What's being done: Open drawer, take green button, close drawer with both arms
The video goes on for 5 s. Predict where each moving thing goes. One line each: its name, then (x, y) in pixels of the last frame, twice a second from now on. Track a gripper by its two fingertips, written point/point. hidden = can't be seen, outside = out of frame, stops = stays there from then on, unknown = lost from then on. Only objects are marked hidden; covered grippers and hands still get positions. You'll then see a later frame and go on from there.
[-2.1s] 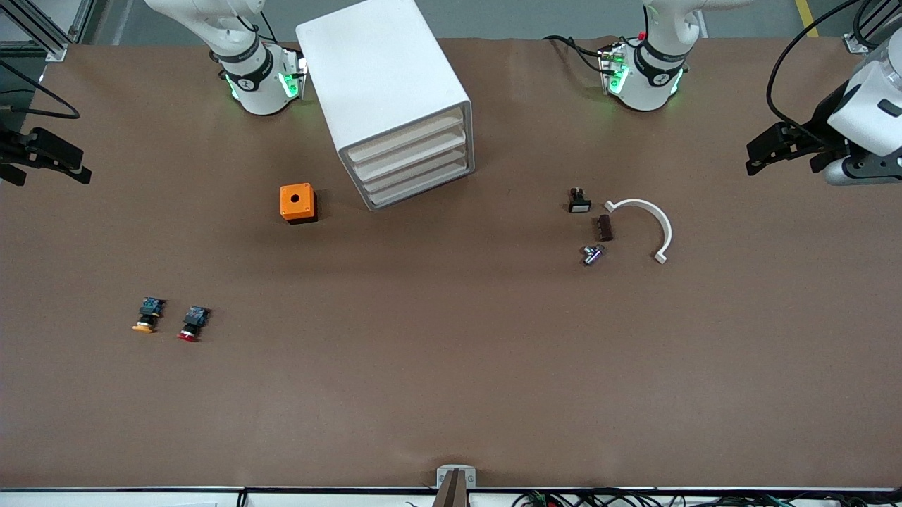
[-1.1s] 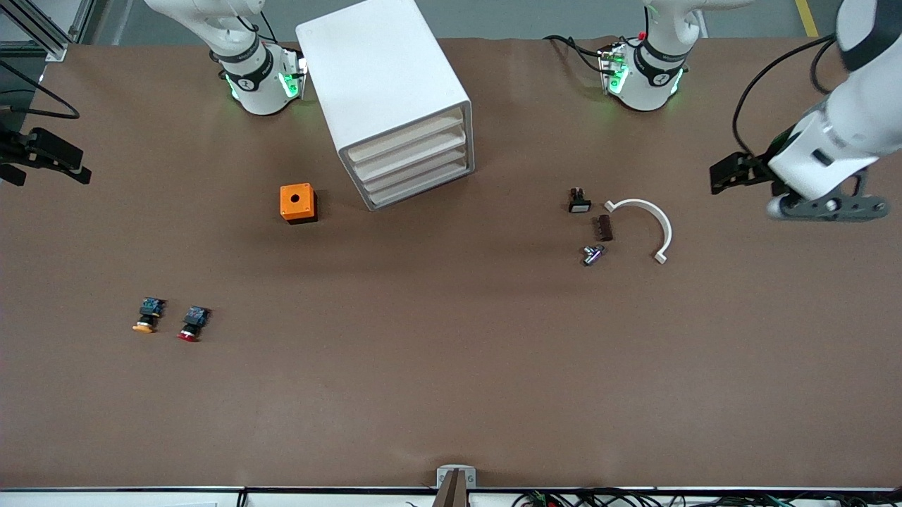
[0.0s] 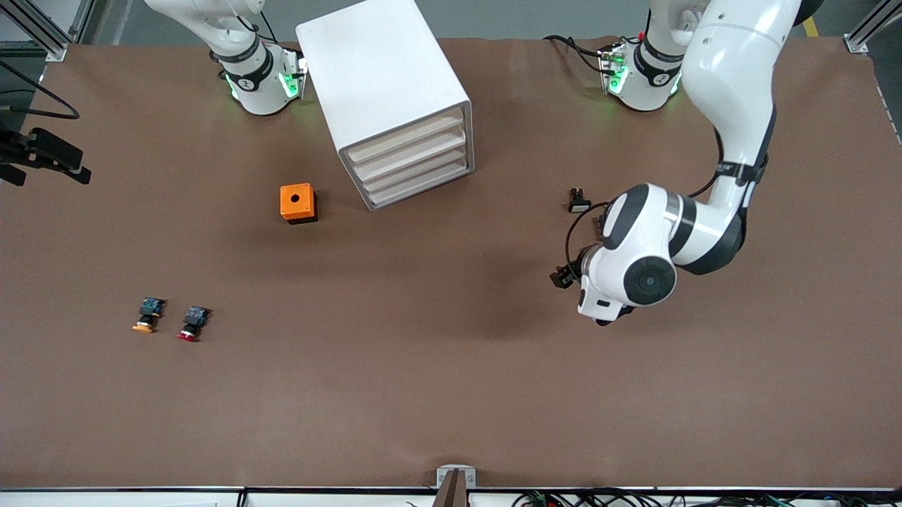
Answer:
white drawer: (396, 138) (396, 138) (396, 138) (396, 138) (396, 138) (396, 138) (396, 138) (396, 138) (396, 138) (404, 153) (416, 173)
green button: hidden hidden hidden hidden hidden hidden hidden hidden hidden (426, 177) (438, 195)
robot's left gripper: (561, 270)/(596, 249) (544, 263)/(567, 234) (512, 240)/(522, 206) (466, 204)/(466, 174) (447, 184)/(445, 165) (439, 179)/(436, 163) (433, 172)/(431, 158) (431, 165)/(429, 154) (430, 163)/(430, 159) (446, 194)/(446, 191) (460, 216)/(460, 211)
robot's right gripper: (26, 180)/(87, 178) (25, 180)/(86, 178) (24, 180)/(85, 178) (27, 180)/(87, 178) (69, 184)/(128, 185) (135, 190)/(190, 197) (269, 163)/(315, 186) (335, 173)/(370, 205) (356, 174)/(391, 205) (359, 182)/(393, 213) (380, 192)/(411, 223)

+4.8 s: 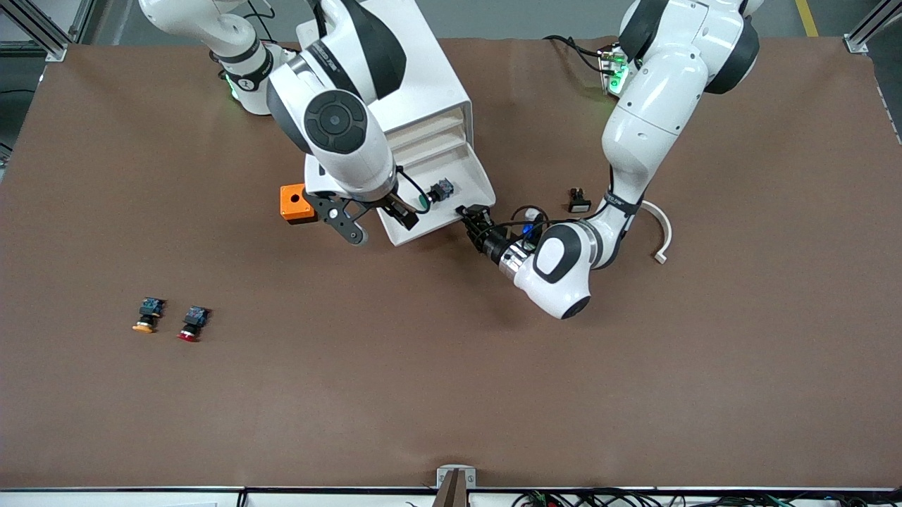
white drawer: (414, 170) (418, 178) (419, 179) (419, 179) (419, 179) (419, 179) (419, 179) (419, 179) (419, 179) (419, 179) (404, 152)
green button: (437, 193) (440, 200) (437, 207) (430, 208) (433, 208) (437, 207) (440, 207) hidden (214, 262) (218, 300) (228, 324)
robot's left gripper: (457, 211)/(457, 207) (472, 235)/(473, 217) (498, 254)/(500, 221) (548, 282)/(562, 246) (582, 300)/(609, 266) (590, 296)/(630, 272) (534, 296)/(575, 287) (475, 294)/(513, 289) (444, 271)/(479, 261) (438, 254)/(473, 244) (421, 214)/(455, 204)
robot's right gripper: (370, 189)/(403, 219) (402, 186)/(430, 216) (416, 187)/(443, 216) (418, 191)/(441, 221) (427, 184)/(450, 213) (433, 195)/(445, 209) (430, 195)/(440, 209) (362, 197)/(377, 210) (220, 243)/(241, 249) (206, 296)/(225, 301) (221, 317)/(237, 321)

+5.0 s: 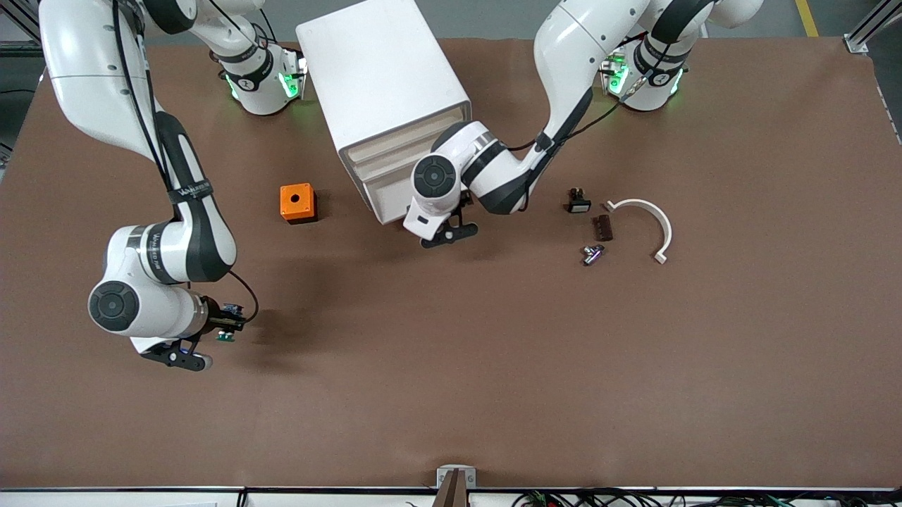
robot's left gripper: (421, 214)/(455, 204) (406, 183)/(439, 172) (428, 230)/(463, 215) (532, 297)/(572, 279) (675, 268)/(727, 251) (714, 225)/(772, 213) (716, 222)/(774, 211) (761, 222)/(819, 218) (755, 209)/(816, 208) (763, 180)/(823, 182) (755, 181)/(814, 183)
robot's right gripper: (221, 317)/(237, 321) (217, 317)/(233, 322) (224, 320)/(240, 325) (224, 320)/(241, 324) (207, 305)/(244, 315) (151, 253)/(199, 260) (74, 175)/(133, 177) (39, 171)/(99, 168) (42, 172)/(102, 169) (70, 193)/(128, 188) (56, 183)/(116, 178)

